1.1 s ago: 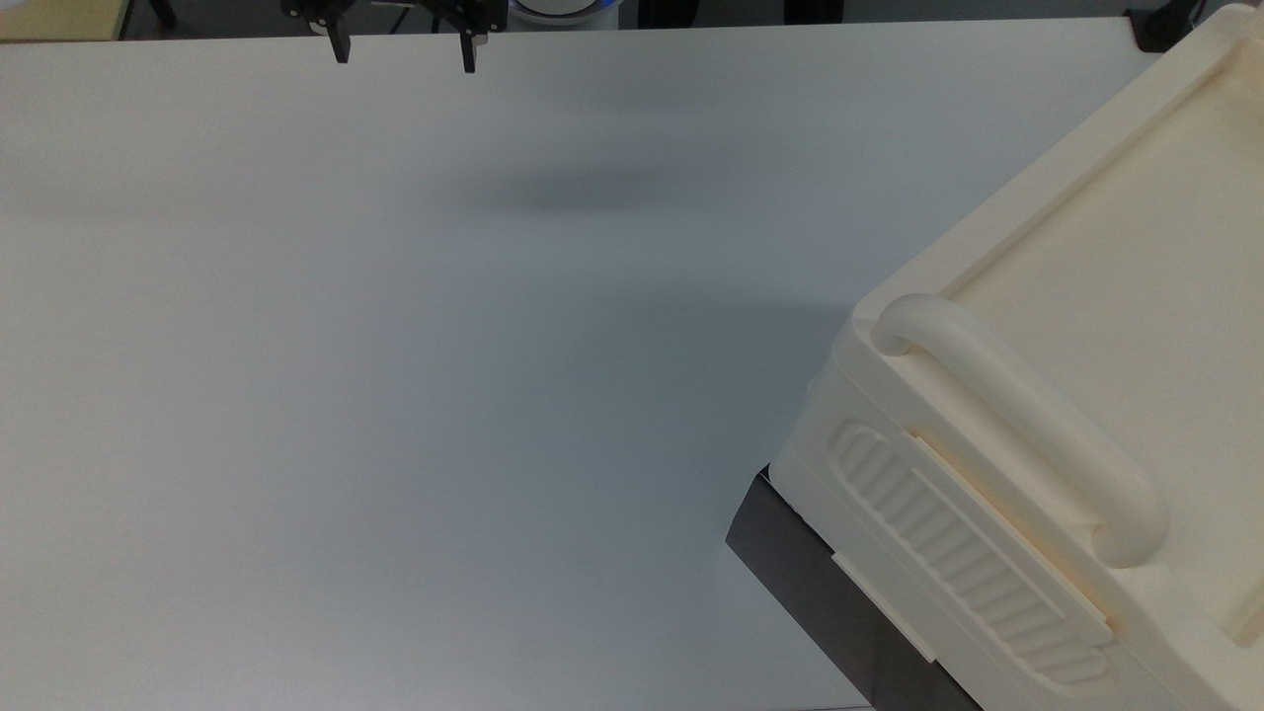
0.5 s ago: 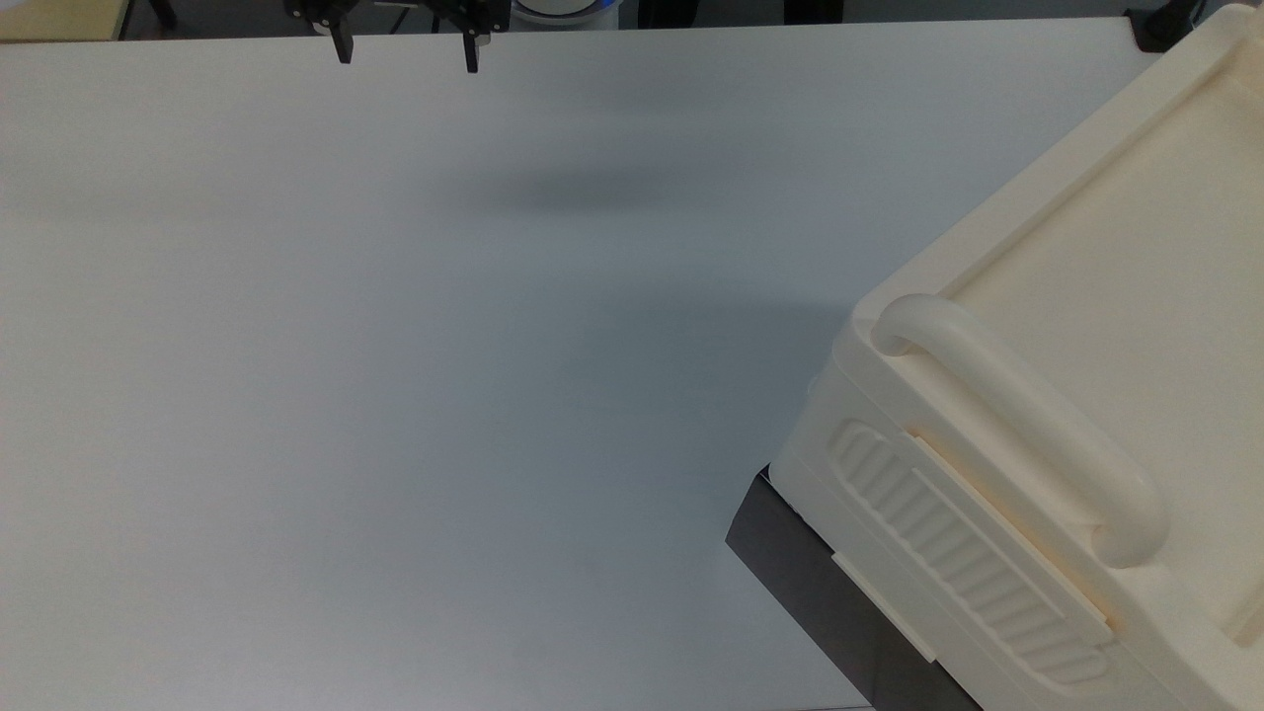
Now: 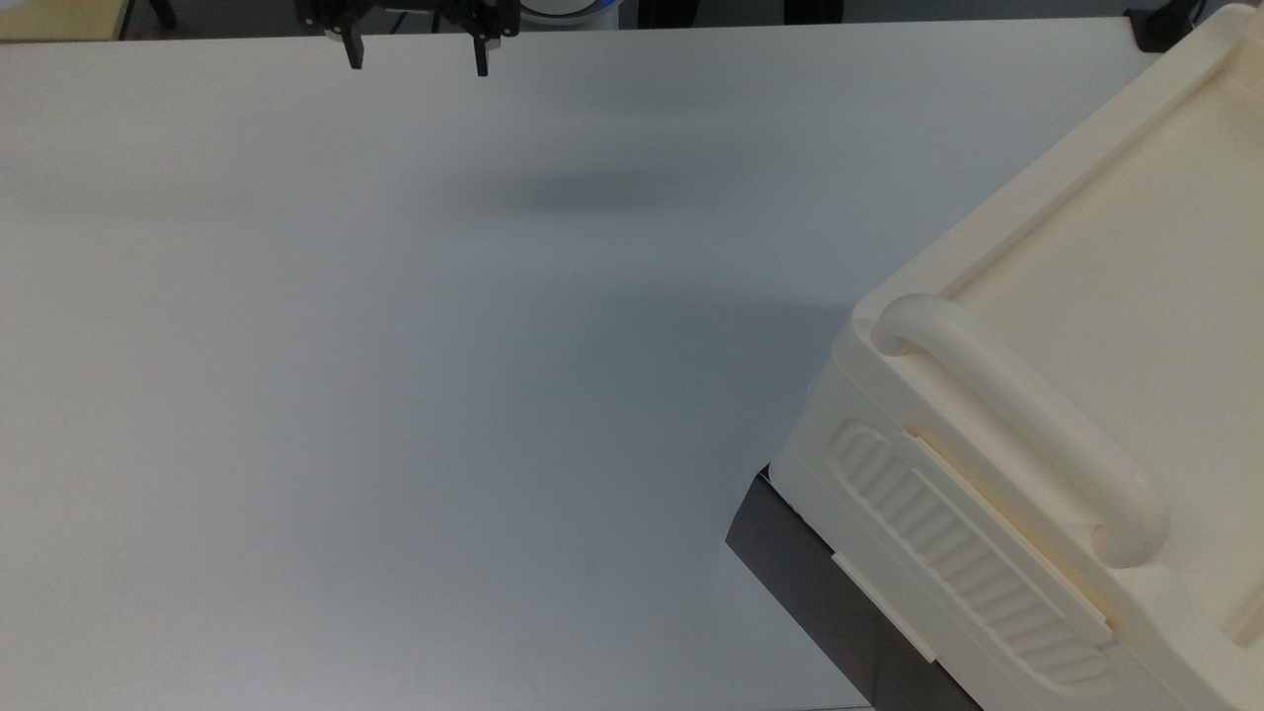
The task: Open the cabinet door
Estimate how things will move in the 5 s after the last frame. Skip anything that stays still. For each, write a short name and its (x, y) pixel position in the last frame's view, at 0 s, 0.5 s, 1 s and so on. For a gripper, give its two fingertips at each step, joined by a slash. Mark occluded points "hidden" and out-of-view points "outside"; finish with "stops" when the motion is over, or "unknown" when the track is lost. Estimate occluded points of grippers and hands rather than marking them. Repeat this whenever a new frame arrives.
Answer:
white cabinet door with copper handle: hidden hidden hidden hidden hidden hidden hidden hidden hidden (918, 210) (876, 196)
gripper: (368, 64)/(482, 68) (539, 65)/(650, 39) (746, 70)/(848, 23) (935, 106)/(1020, 49) (1043, 144)/(1113, 87) (1053, 154)/(1111, 111) (1054, 162)/(1107, 125) (1074, 153)/(1091, 142) (1058, 140)/(1071, 131) (889, 75)/(950, 43) outside

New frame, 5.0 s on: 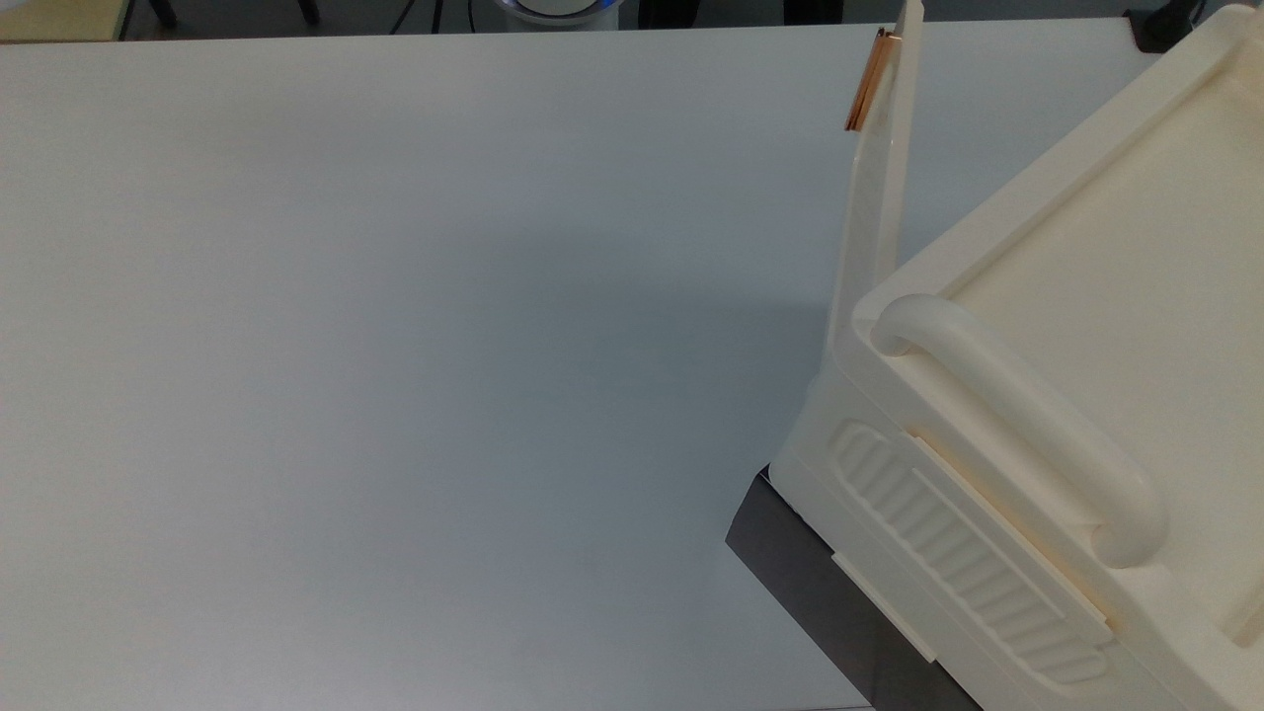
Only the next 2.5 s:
white cabinet door with copper handle: (873, 196) (854, 192) (746, 230) (666, 288) (676, 270) (679, 267)
gripper: outside (933, 8)/outside (775, 61)/(878, 23) (602, 79)/(718, 69) (459, 89)/(573, 95) (454, 94)/(565, 100)

